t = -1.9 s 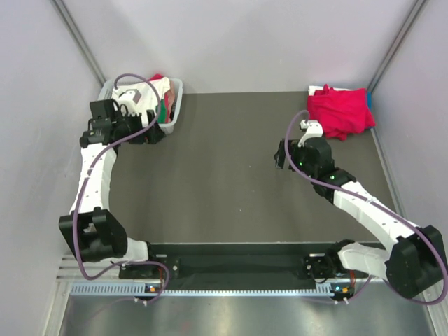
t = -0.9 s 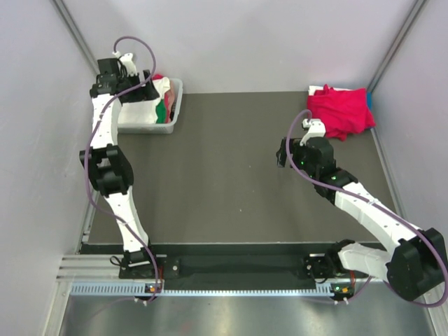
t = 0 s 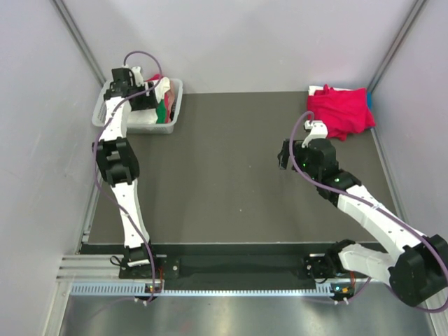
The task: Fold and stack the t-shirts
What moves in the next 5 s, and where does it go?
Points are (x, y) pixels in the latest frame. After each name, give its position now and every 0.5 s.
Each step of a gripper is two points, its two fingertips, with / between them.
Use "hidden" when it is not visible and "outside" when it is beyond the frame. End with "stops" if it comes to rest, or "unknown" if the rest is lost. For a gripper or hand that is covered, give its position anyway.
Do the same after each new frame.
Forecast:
white t-shirt: (141, 102) (139, 100) (165, 110) (190, 120) (213, 137) (245, 204) (244, 218) stops
white plastic laundry basket: (138, 106) (138, 106) (141, 109) (144, 113) (146, 115) (146, 115) (146, 115) (148, 112) (147, 109) (145, 106) (144, 104)
green t-shirt: (139, 106) (139, 106) (142, 109) (144, 112) (146, 114) (146, 114) (146, 114) (146, 111) (146, 107) (146, 104) (145, 102)
robot's left gripper: (140, 108)/(157, 107) (145, 112)/(145, 112) (154, 106)/(154, 106) (170, 73)/(171, 73) (209, 124)/(209, 124) (237, 175)/(239, 187) (195, 168)/(206, 179) (180, 160)/(193, 163) (162, 151)/(177, 150) (145, 139)/(161, 135) (146, 146)/(162, 142)
robot's right gripper: (279, 155)/(302, 154) (282, 154)/(306, 153) (278, 156)/(302, 154) (273, 163)/(296, 160) (277, 158)/(301, 156) (279, 158)/(303, 156) (279, 156)/(304, 154) (280, 157)/(304, 155) (280, 157)/(305, 155) (281, 158)/(306, 156) (280, 162)/(304, 159)

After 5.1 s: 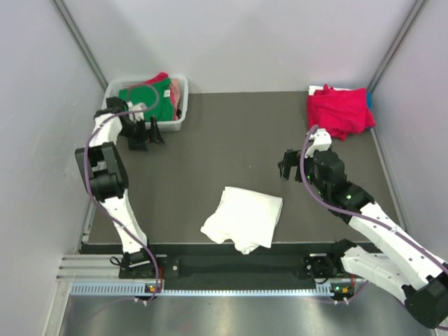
white t-shirt: (244, 218) (244, 218) (244, 218) (244, 218) (244, 218) (244, 218) (243, 217) (237, 214) (236, 222) stops
robot's left gripper: (148, 149)/(165, 145) (183, 165)/(199, 171) (181, 173)/(198, 181) (165, 167)/(184, 171) (158, 158)/(177, 159) (159, 159)/(178, 160) (160, 159)/(178, 160) (160, 158)/(178, 160) (159, 153)/(177, 155) stops
robot's right gripper: (279, 163)/(303, 160) (258, 195)/(277, 186) (232, 234)/(248, 216) (223, 234)/(239, 215) (226, 240)/(239, 222) (230, 237)/(237, 227) (235, 224)/(235, 224) (231, 208)/(232, 207) (232, 222)/(234, 220) (226, 225)/(229, 221) (215, 220)/(219, 216)

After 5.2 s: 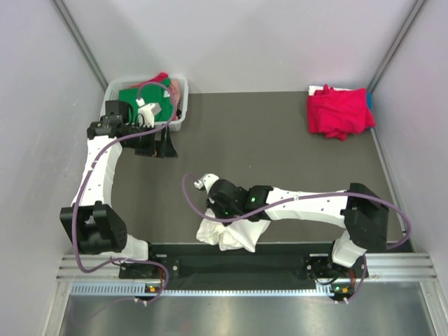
white t-shirt: (234, 224) (239, 207) (264, 187) (265, 187) stops
robot's right gripper: (217, 218)/(217, 218) (259, 163)/(259, 163) (270, 151)/(292, 145) (244, 193)/(264, 181) (246, 218)/(258, 210) (246, 219)/(250, 216) (251, 202)/(251, 202) (286, 164)/(286, 164) (250, 187)/(271, 177) (216, 216)/(234, 200) (206, 230)/(222, 214)

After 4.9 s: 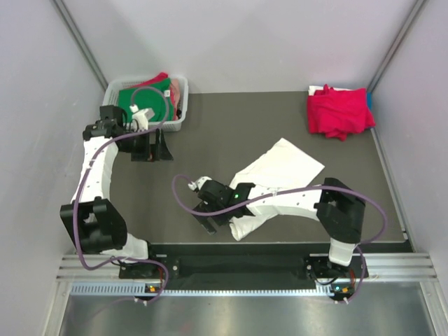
white t-shirt: (268, 187) (268, 187) (268, 187) (276, 175) (291, 153) (289, 142) (260, 141) (222, 143) (210, 150) (308, 141) (292, 122)
robot's left gripper: (155, 160)/(172, 160) (150, 161)/(168, 161) (149, 161)/(166, 162) (148, 161)/(166, 164) (143, 165)/(160, 164) (140, 166)/(155, 164) (146, 174)/(159, 170) (149, 173)/(162, 168) (151, 172)/(163, 168) stops
robot's right gripper: (208, 230)/(225, 213) (202, 227)/(215, 214) (210, 218)/(219, 209) (218, 208)/(218, 208) (270, 132)/(270, 132) (297, 83)/(297, 83) (179, 129)/(179, 129) (216, 68)/(216, 68) (192, 77)/(192, 77) (375, 13)/(375, 13) (274, 58)/(274, 58)

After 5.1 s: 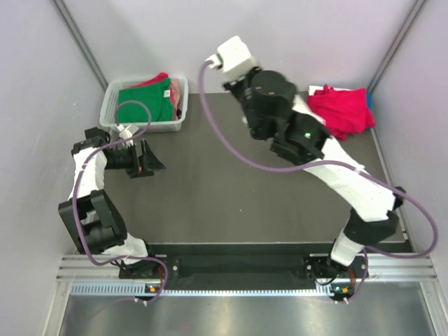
white t-shirt: (287, 119) (196, 128) (220, 158) (245, 188) (251, 195) (251, 195) (251, 195) (249, 192) (249, 190) (251, 184) (251, 178)
robot's left gripper: (154, 173)/(166, 169) (154, 173)/(167, 169) (155, 173)/(168, 169) (154, 172)/(167, 168) (162, 164)/(176, 166) (165, 170)/(180, 174) (171, 186)/(186, 193) (180, 186)/(194, 196) (185, 183)/(198, 194) stops
robot's right gripper: (246, 69)/(246, 69) (220, 55)/(220, 55) (263, 97)/(263, 97) (277, 148)/(277, 148) (281, 168)/(282, 168) (294, 150)/(301, 149) (268, 171)/(293, 166) (256, 197)/(279, 189) (260, 209)/(269, 206) (270, 174)/(270, 174) (283, 147)/(283, 147)

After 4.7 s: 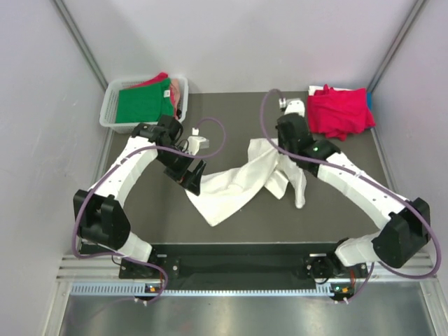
white t-shirt: (252, 178) (251, 178) (251, 178) (251, 178) (251, 178) (251, 178) (251, 178) (251, 178) (250, 178) (247, 174) (249, 160)
robot's left gripper: (185, 183)/(198, 194) (185, 182)/(199, 194) (181, 191)/(196, 204) (187, 185)/(202, 197) (188, 187)/(202, 197) (189, 186)/(202, 195) (187, 184)/(202, 194) (187, 183)/(200, 192) (193, 186)/(195, 187) (180, 162)/(180, 162) (161, 146)/(161, 146)
robot's right gripper: (284, 140)/(284, 140) (284, 155)/(284, 155) (283, 155)/(283, 155) (282, 155)/(282, 155) (282, 155)/(282, 155) (282, 156)/(282, 156) (282, 158)/(282, 158) (281, 159)/(281, 159) (280, 159)/(280, 159) (283, 155)/(283, 155) (291, 137)/(291, 137)

